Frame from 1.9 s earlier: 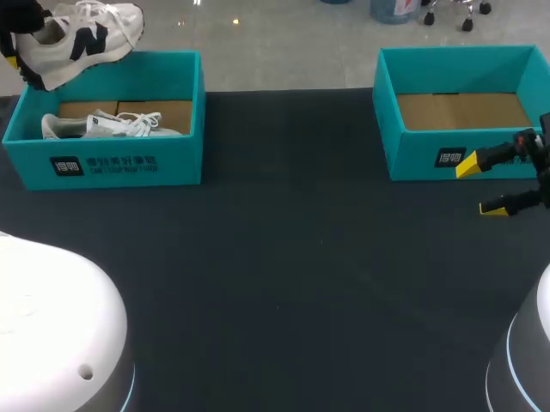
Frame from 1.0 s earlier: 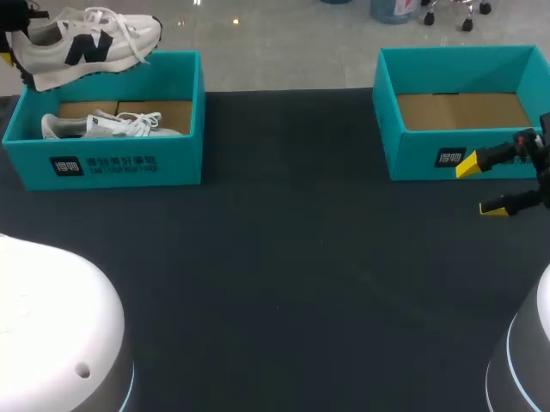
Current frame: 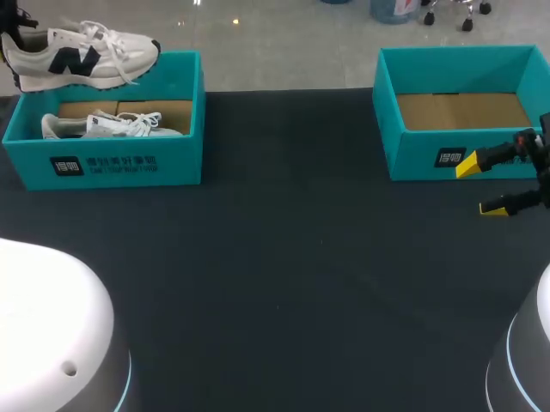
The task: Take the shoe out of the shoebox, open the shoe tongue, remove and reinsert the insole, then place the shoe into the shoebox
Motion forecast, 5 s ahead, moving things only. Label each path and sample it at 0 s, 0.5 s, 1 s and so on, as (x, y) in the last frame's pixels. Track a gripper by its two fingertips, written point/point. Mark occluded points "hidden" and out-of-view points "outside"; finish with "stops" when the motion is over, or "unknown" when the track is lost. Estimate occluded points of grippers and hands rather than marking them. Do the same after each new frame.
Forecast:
white sneaker with black logo: (81, 58) (93, 61) (104, 70) (113, 84) (123, 98) (123, 100) stops
left gripper: (7, 66)/(21, 63) (22, 65)/(34, 63) (35, 74)/(47, 70) (46, 88)/(58, 85) (57, 102)/(69, 99) (51, 92)/(74, 91) (44, 82)/(79, 83) (39, 76)/(82, 79) (34, 87)/(79, 89) (30, 98)/(76, 99) (27, 109)/(71, 109)

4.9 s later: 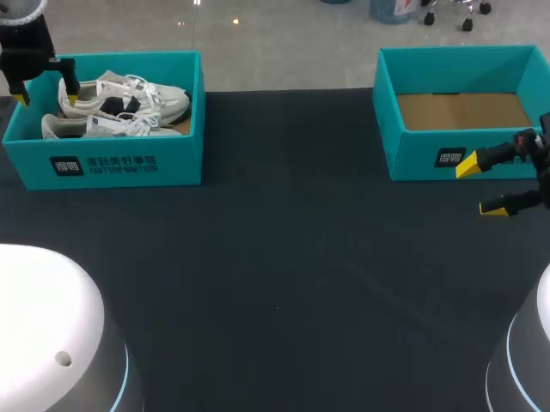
white sneaker with black logo: (113, 141) (113, 141) (113, 141) (113, 141) (113, 141) (113, 141) (112, 132) (107, 113) (102, 93) (98, 77) (120, 77)
left gripper: (27, 107)/(73, 107) (29, 116)/(65, 116) (31, 125)/(57, 125) (33, 134)/(58, 135) (32, 140)/(63, 139) (42, 145)/(53, 143) (42, 140)/(53, 137) (34, 120)/(46, 117) (25, 100)/(38, 96) (18, 84)/(32, 80) (40, 88)/(52, 82)

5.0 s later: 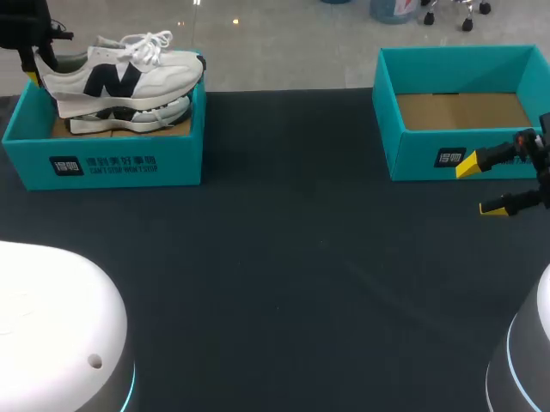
white sneaker with black logo: (120, 77) (147, 92) (176, 106) (185, 111) (198, 120) (236, 145) (274, 173) (291, 194) (288, 218) (289, 247) (292, 262)
left gripper: (40, 88)/(52, 82) (61, 95)/(74, 91) (90, 108)/(103, 104) (98, 112)/(111, 108) (109, 119)/(123, 116) (142, 145)/(157, 142) (178, 171)/(193, 169) (193, 194)/(208, 191) (195, 220)/(209, 218) (201, 248)/(216, 246) (206, 260)/(226, 259)

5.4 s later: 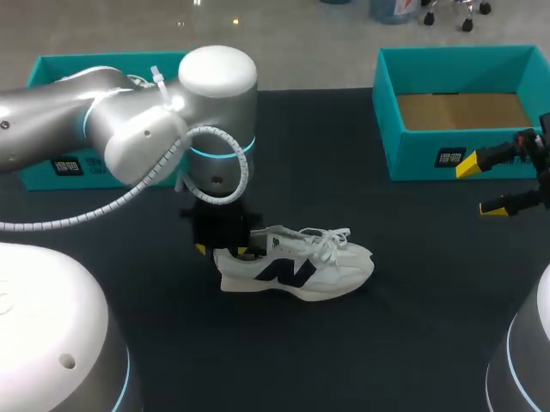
left gripper: (205, 255)/(240, 255) (189, 245)/(240, 234) (174, 248)/(222, 230) (170, 259)/(207, 223) (171, 257)/(193, 209) (174, 260)/(189, 209) (174, 257)/(186, 204) (180, 257)/(179, 204) (184, 259)/(183, 210) (193, 259)/(193, 213) (205, 262)/(206, 219)

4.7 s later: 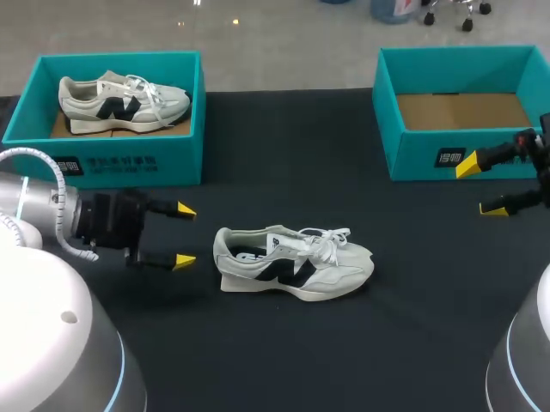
left gripper: (196, 258)/(197, 214) (211, 264)/(211, 223) (223, 270)/(227, 228) (233, 275)/(234, 232) (239, 275)/(238, 234) stops
right gripper: (456, 178)/(480, 214) (456, 178)/(480, 214) (456, 178)/(480, 214) (456, 178)/(480, 214) (456, 178)/(480, 214) (456, 178)/(480, 214) (456, 178)/(480, 214) (432, 182)/(464, 213) (391, 188)/(436, 211) (377, 210)/(432, 227) (358, 226)/(419, 238)

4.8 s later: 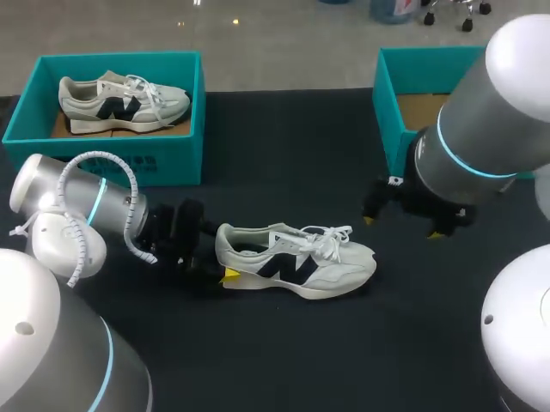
right gripper: (367, 224)/(429, 238) (339, 230)/(399, 238) (300, 231)/(362, 236) (261, 232)/(325, 234) (253, 233)/(317, 234) (250, 237)/(312, 234) (251, 243)/(311, 237) (256, 245)/(312, 236) (264, 248)/(315, 237) (278, 241)/(315, 233) (294, 230)/(312, 226)

